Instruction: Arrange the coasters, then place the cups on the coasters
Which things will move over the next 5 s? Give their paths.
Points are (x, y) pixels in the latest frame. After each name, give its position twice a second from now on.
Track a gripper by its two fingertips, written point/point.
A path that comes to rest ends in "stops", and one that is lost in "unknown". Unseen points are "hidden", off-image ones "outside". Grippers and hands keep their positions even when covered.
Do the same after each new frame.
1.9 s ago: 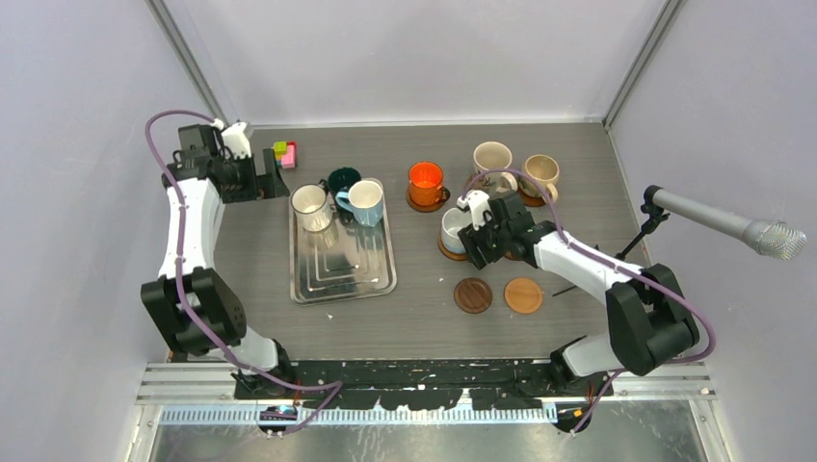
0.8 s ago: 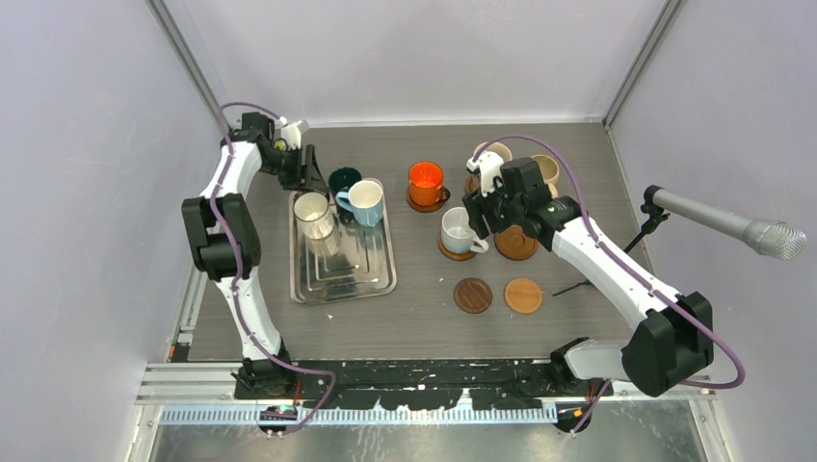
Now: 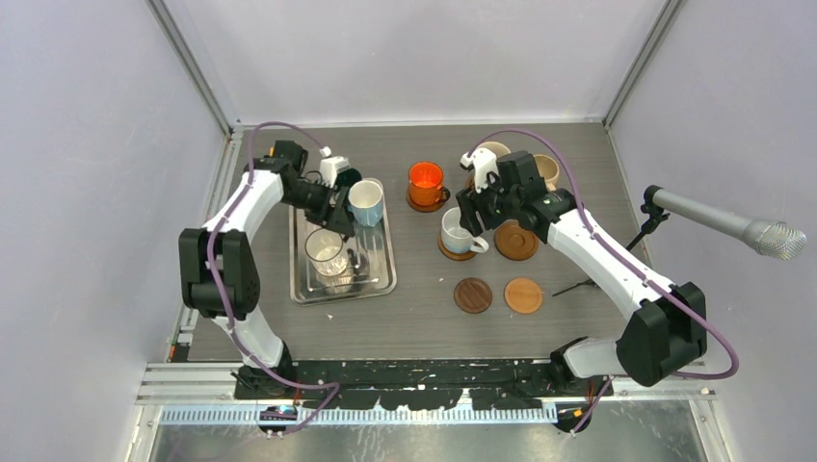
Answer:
cream mug with dark rim: (327, 251) (327, 251) (327, 251) (327, 251) (327, 251) (327, 255) (330, 254) (333, 251) (338, 244) (444, 176) (510, 203)
robot's left gripper: (341, 227)/(355, 233) (363, 246)/(375, 258) (296, 208)/(322, 213) (262, 214)/(289, 207) (258, 215)/(287, 209) (253, 216)/(282, 210) (252, 217)/(280, 210) (248, 218)/(276, 210) (251, 213)/(277, 206) (261, 206)/(289, 201) (288, 191)/(317, 193)
robot's right gripper: (461, 224)/(480, 209) (460, 225)/(478, 211) (408, 234)/(415, 211) (365, 245)/(360, 221) (354, 242)/(347, 219) (351, 247)/(343, 228) (355, 261)/(349, 246) (350, 254)/(349, 250) (363, 249)/(364, 244) (458, 189)/(462, 185) (524, 224)/(529, 222)

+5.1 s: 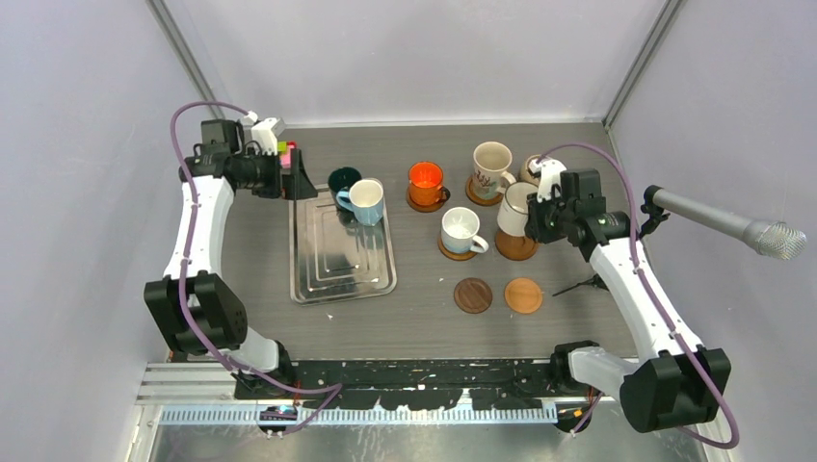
cream mug with dark rim: (518, 209) (523, 226) stops
robot's left gripper: (289, 190)/(318, 193) (289, 186)/(319, 190) (287, 187)/(318, 190) (289, 185)/(320, 189) (290, 185)/(321, 189) (296, 183)/(326, 188) (323, 167)/(344, 174) (353, 172)/(373, 180) (340, 179)/(359, 183) (331, 178)/(341, 181) (333, 181)/(342, 184)
robot's right gripper: (527, 229)/(532, 228) (532, 245)/(537, 243) (528, 248)/(532, 246) (533, 247)/(537, 245) (528, 248)/(537, 244) (533, 252)/(546, 244) (532, 231)/(553, 218) (516, 221)/(539, 209) (505, 222)/(527, 209) stops

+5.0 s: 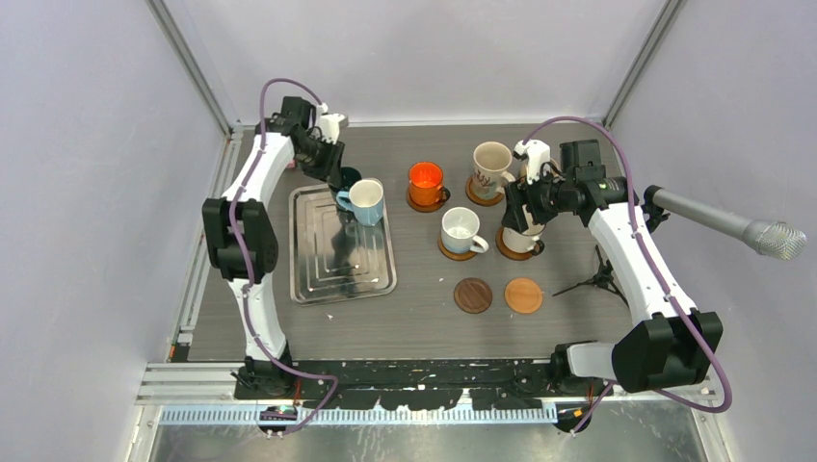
robot's left gripper: (333, 181)/(342, 184) (336, 187)/(344, 190) (335, 192)/(344, 195) (336, 192)/(344, 195) (331, 184)/(339, 187) (332, 189)/(340, 193) (331, 199)/(340, 203) (332, 208)/(342, 212) (333, 222)/(345, 223) (344, 232)/(355, 228) (329, 233)/(347, 224)
robot's right gripper: (503, 222)/(525, 209) (503, 222)/(525, 209) (501, 222)/(523, 209) (501, 221)/(522, 208) (500, 222)/(522, 208) (500, 221)/(522, 208) (500, 220)/(522, 207) (498, 219)/(520, 206) (494, 217)/(515, 204) (481, 217)/(503, 204) (438, 226)/(460, 213)

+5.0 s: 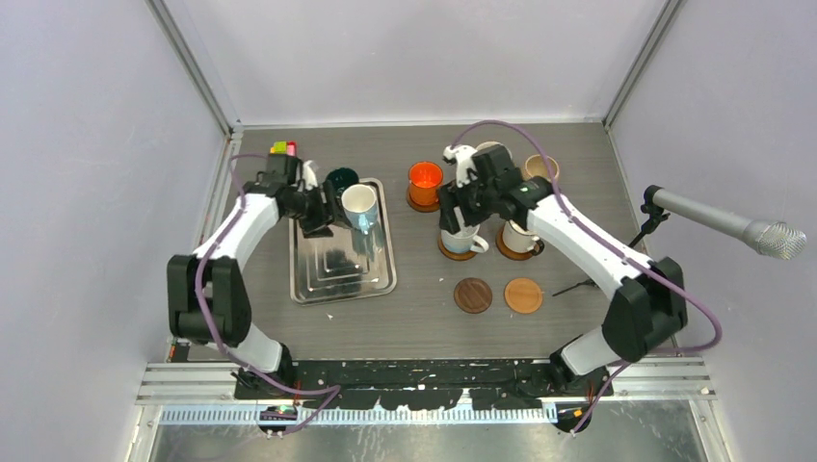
light blue mug: (361, 207) (360, 207) (360, 206) (362, 204) (364, 203) (371, 209) (437, 185) (505, 237) (527, 258) (530, 277) (530, 282)
robot's left gripper: (333, 233)/(350, 225) (276, 228)/(304, 213) (265, 229)/(295, 213) (262, 230)/(290, 214) (262, 231)/(290, 214) (265, 231)/(295, 213) (268, 219)/(299, 207) (291, 204)/(322, 198) (300, 193)/(333, 190) stops
robot's right gripper: (441, 226)/(464, 213) (364, 234)/(389, 222) (360, 231)/(383, 224) (363, 226)/(380, 220) (373, 221)/(378, 219) (384, 229)/(389, 226) (455, 211)/(459, 207) (523, 263)/(528, 260) (541, 283)/(546, 280) (545, 299)/(549, 295) (545, 305)/(549, 301)

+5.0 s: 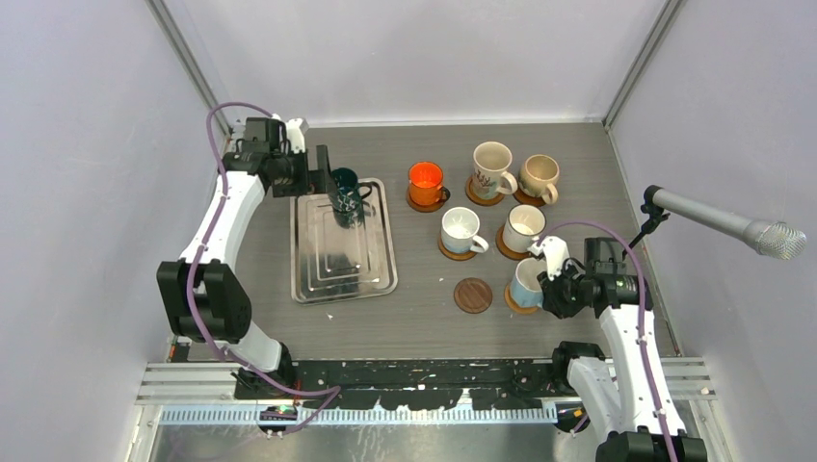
dark green mug: (343, 189) (343, 189) (343, 189) (343, 189) (343, 189) (346, 197) (351, 211) (355, 225) (357, 235) stops
robot's left gripper: (304, 193)/(337, 190) (305, 192)/(338, 190) (304, 192)/(337, 190) (304, 192)/(337, 190) (303, 191)/(337, 189) (314, 139)/(345, 142) (339, 166)/(361, 166) (360, 207)/(374, 208) (323, 188)/(347, 188) (277, 188)/(308, 184) (270, 202)/(302, 196)
robot's right gripper: (545, 305)/(549, 301) (545, 306)/(549, 302) (542, 305)/(551, 298) (539, 317)/(557, 299) (546, 301)/(567, 279) (536, 243)/(562, 227) (512, 223)/(536, 205) (471, 219)/(491, 199) (413, 235)/(426, 211) (394, 239)/(399, 213) (380, 250)/(381, 225)

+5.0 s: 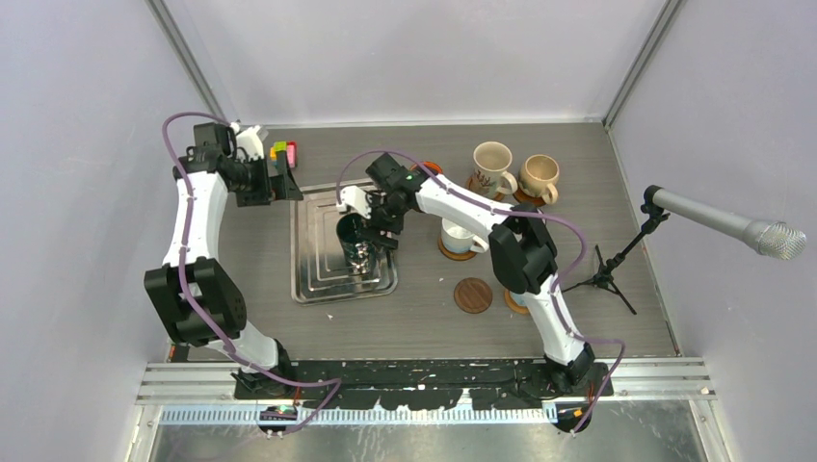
dark green mug: (356, 235) (355, 237) (372, 241) (418, 237) (438, 252) (458, 268) (476, 282) stops
robot's right gripper: (379, 250)/(381, 225) (374, 243)/(375, 234) (394, 250)/(396, 245) (433, 255)/(437, 251) (477, 279)/(482, 275) (483, 294)/(489, 293) (485, 301)/(491, 299) (484, 302)/(491, 300) (474, 304)/(496, 298) (467, 295)/(494, 287) (462, 299)/(468, 293)

